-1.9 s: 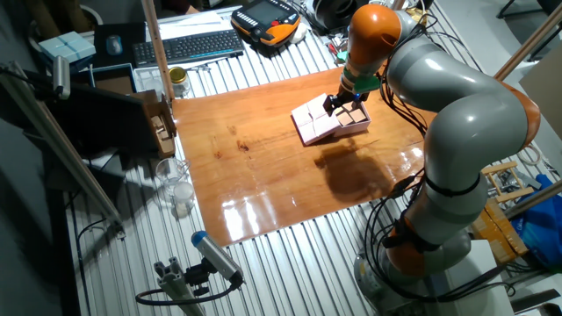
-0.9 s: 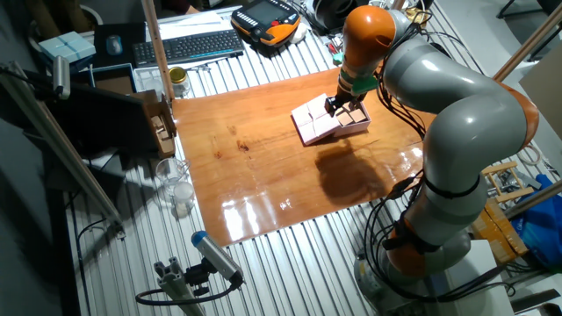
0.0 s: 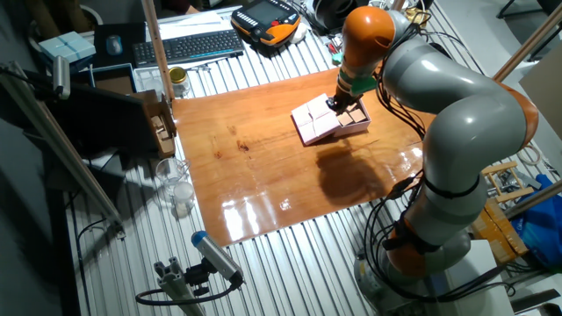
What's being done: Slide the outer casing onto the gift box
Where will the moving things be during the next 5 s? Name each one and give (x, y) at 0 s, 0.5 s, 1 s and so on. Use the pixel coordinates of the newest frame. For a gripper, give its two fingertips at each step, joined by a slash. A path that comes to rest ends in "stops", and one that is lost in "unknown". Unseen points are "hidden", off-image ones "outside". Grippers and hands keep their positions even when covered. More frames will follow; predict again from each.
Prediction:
gripper: (336, 114)/(338, 113) (334, 114)/(334, 114) (328, 117)/(328, 117) (325, 119)/(325, 119) (321, 120)/(321, 120) (318, 122)/(318, 122) (314, 122)/(314, 122) (312, 121)/(312, 121) stops

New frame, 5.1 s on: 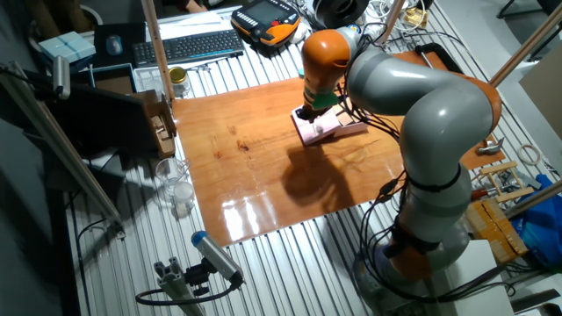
gripper: (309, 121)/(309, 121) (309, 122)/(309, 122) (309, 121)/(309, 121) (309, 121)/(309, 121) (303, 121)/(303, 121) (296, 121)/(296, 121) (291, 124)/(291, 124) (286, 127)/(286, 127) stops

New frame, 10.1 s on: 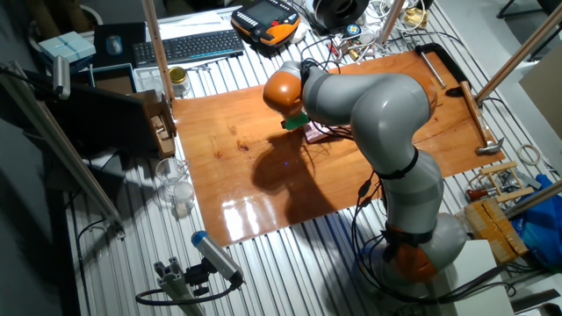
pink gift box lid: (321, 118) (321, 118) (323, 118) (325, 118) (327, 118) (328, 118) (328, 117) (329, 116) (332, 115) stops
gripper: (298, 126)/(298, 126) (299, 126)/(299, 126) (301, 126)/(301, 126) (302, 126)/(302, 126) (304, 125)/(304, 125) (305, 124)/(305, 124) (306, 123)/(306, 123) (307, 123)/(307, 123) (309, 121)/(309, 121) stops

